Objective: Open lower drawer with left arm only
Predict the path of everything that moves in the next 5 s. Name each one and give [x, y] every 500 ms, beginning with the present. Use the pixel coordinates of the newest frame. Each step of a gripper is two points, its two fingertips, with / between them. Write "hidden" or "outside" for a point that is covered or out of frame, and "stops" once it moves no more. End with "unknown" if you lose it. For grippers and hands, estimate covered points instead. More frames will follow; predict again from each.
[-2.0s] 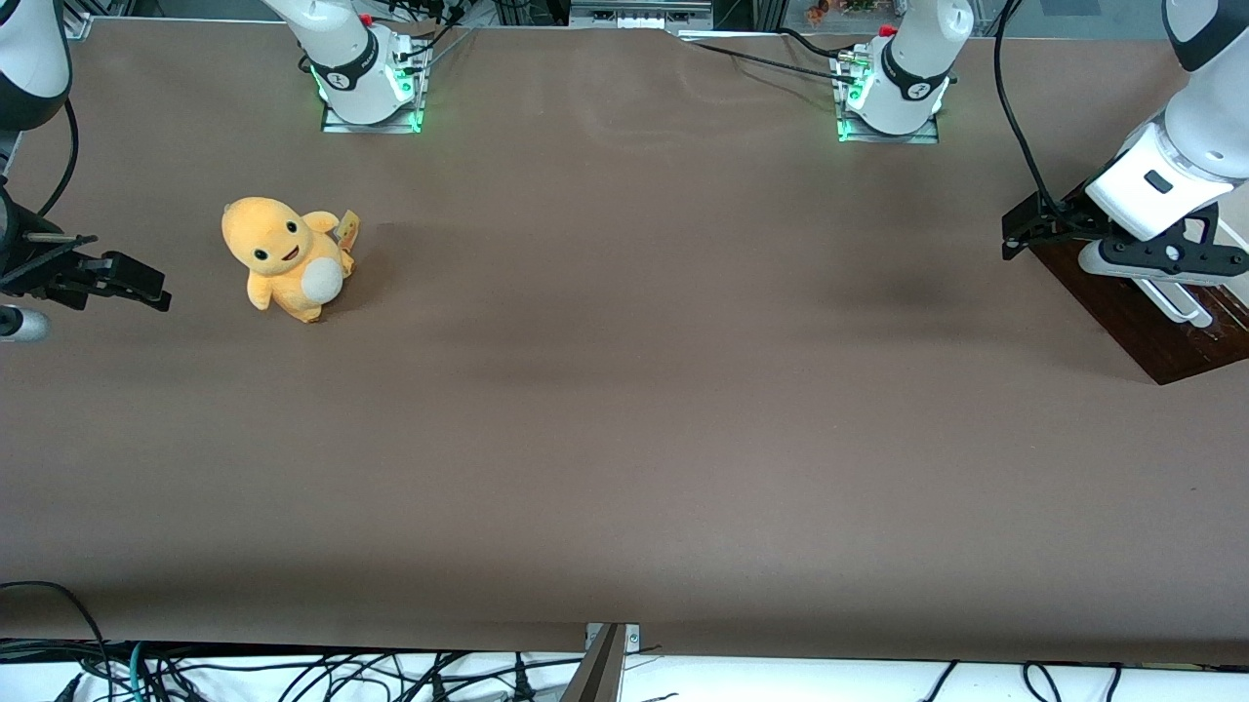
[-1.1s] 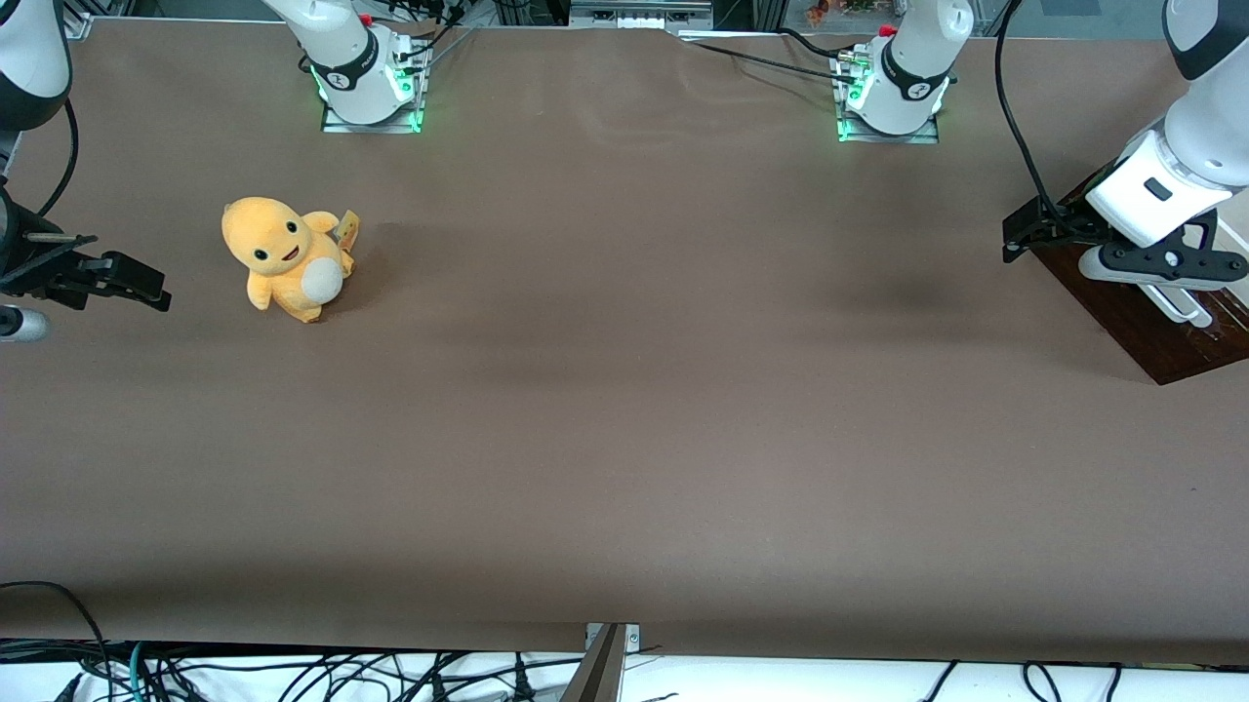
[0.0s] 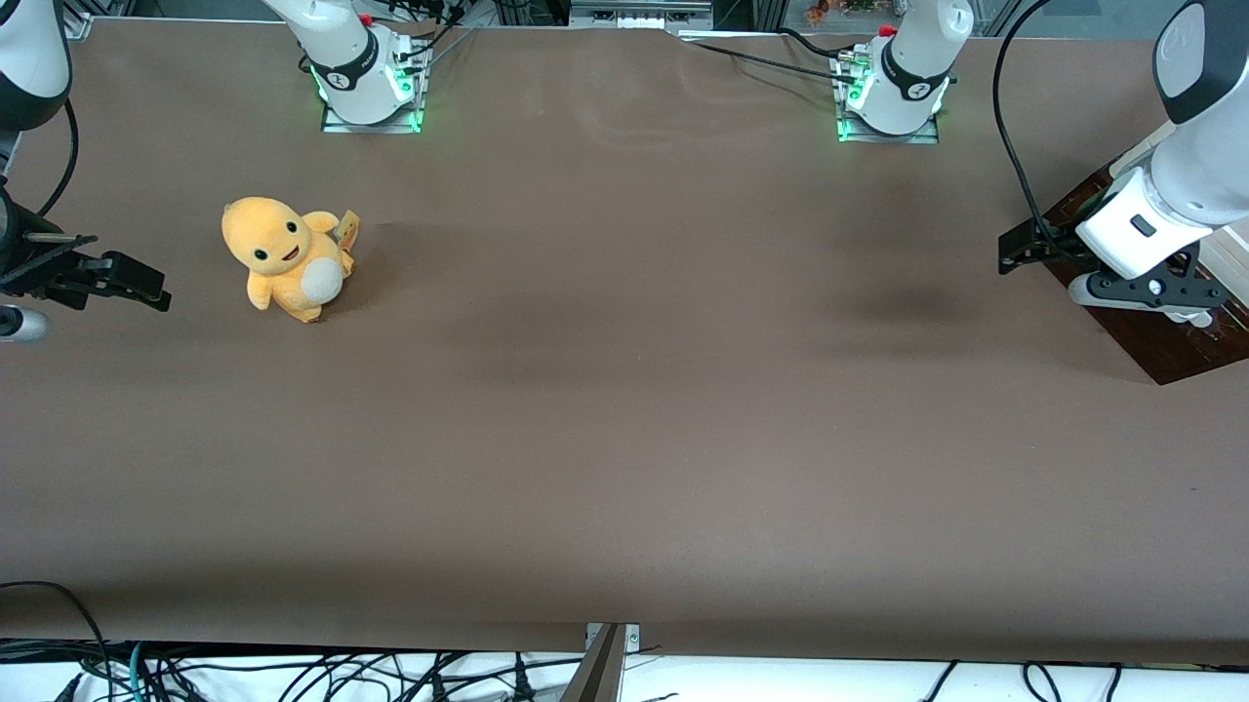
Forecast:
gripper: [1003, 268]/[1075, 274] [1033, 290]/[1111, 288] [1041, 307]/[1113, 288] [1070, 299]/[1130, 269] [1091, 305]/[1138, 282] [1111, 283]/[1152, 265] [1126, 273]/[1158, 257] [1136, 270]/[1153, 261] [1136, 273]/[1145, 268] [1135, 275]/[1144, 270] [1122, 286]/[1131, 281]

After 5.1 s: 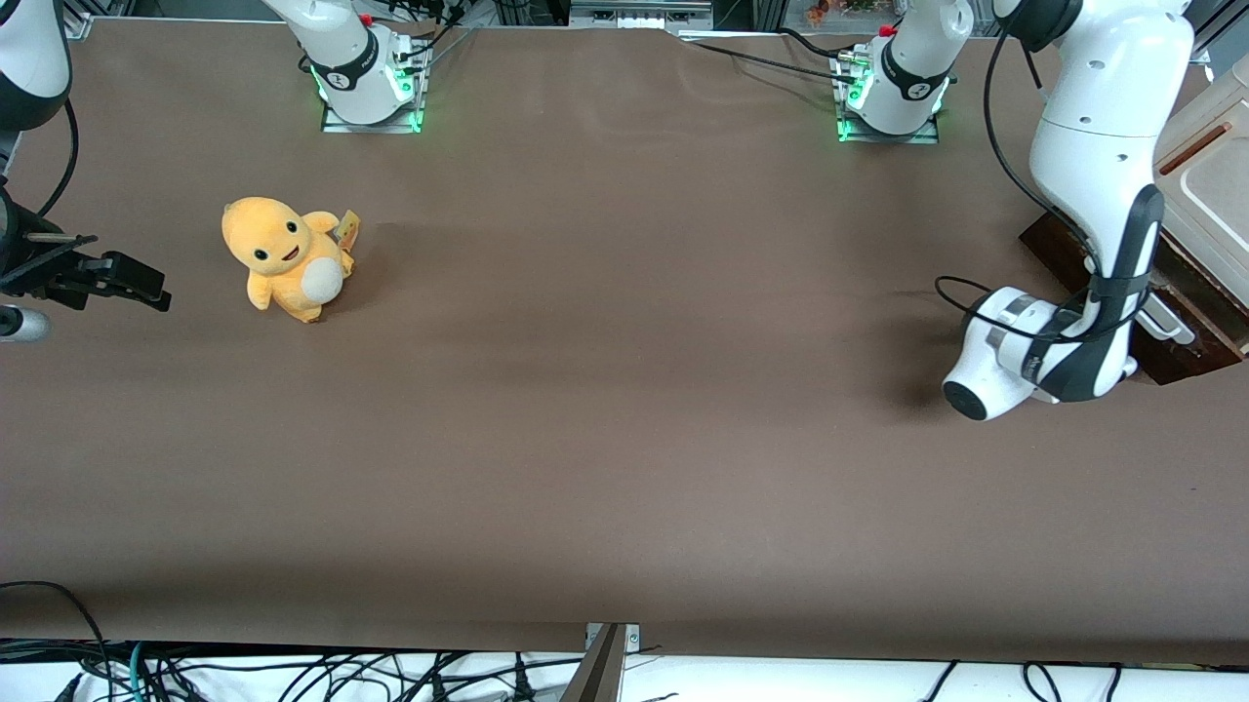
gripper: [1117, 290]/[1126, 285] [1113, 296]/[1121, 291] [1106, 304]/[1114, 299] [1094, 314]/[1124, 297] [1061, 325]/[1112, 301] [986, 324]/[1049, 299] [951, 319]/[1022, 299] [996, 289]/[1067, 287] [976, 269]/[1047, 276] [1000, 267]/[1075, 273] [1001, 267]/[1076, 273]

